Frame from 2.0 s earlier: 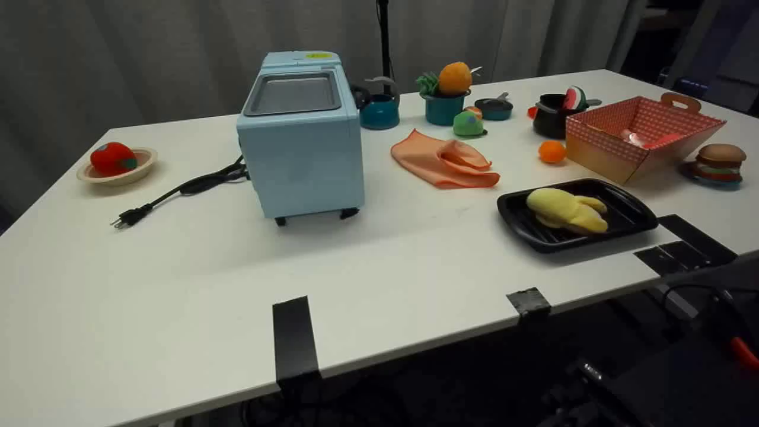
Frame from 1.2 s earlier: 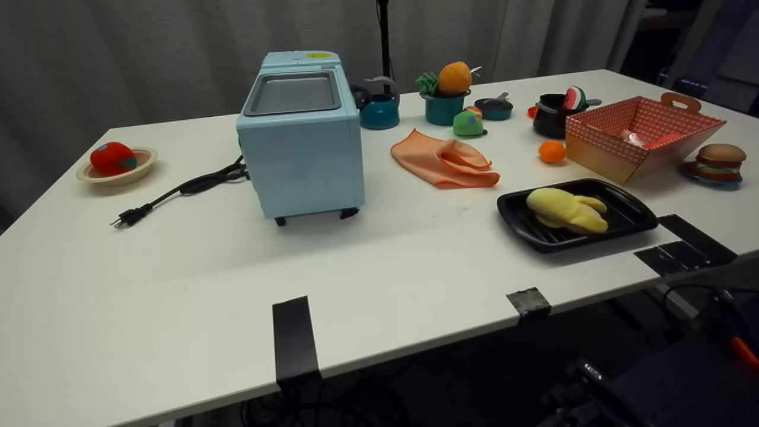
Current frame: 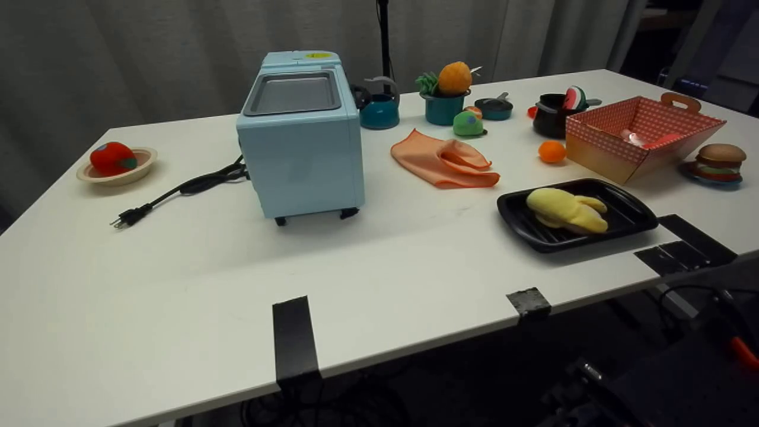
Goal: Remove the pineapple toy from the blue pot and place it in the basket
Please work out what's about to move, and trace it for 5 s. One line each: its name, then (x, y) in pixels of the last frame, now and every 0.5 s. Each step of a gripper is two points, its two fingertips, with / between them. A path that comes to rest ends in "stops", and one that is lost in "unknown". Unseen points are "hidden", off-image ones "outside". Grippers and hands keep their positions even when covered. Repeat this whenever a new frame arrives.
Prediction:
black robot gripper: outside (617, 32)/(662, 31) (559, 44)/(598, 41) (519, 50)/(554, 46) (489, 55)/(522, 49) (469, 60)/(500, 53) (459, 64)/(489, 56) (458, 69)/(487, 62) (459, 74)/(485, 68) (462, 77)/(482, 76) (472, 77)/(479, 77)

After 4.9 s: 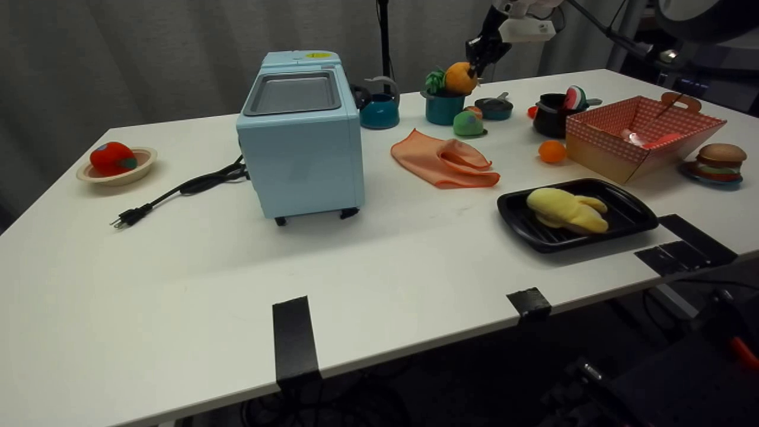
plush pineapple toy: (455, 79) (463, 74) (466, 64) (468, 54) (473, 44) (499, 34) (525, 25) (565, 28) (610, 36) (651, 48) (629, 118)
black robot gripper: (471, 77)/(478, 77) (480, 74)/(483, 74) (482, 61)/(486, 60) (484, 47)/(488, 45) (486, 34)/(490, 32) outside outside outside outside (663, 17)/(671, 15) (646, 27)/(683, 28)

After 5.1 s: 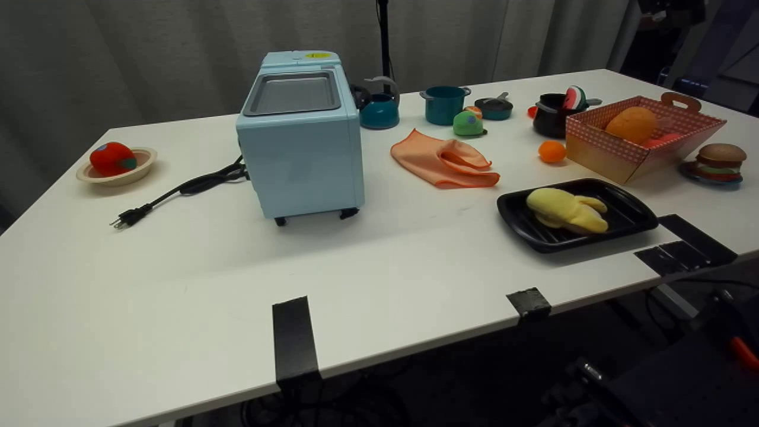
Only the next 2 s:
black robot gripper: (644, 28)/(684, 30) (635, 20)/(675, 20) (636, 5)/(676, 4) outside outside

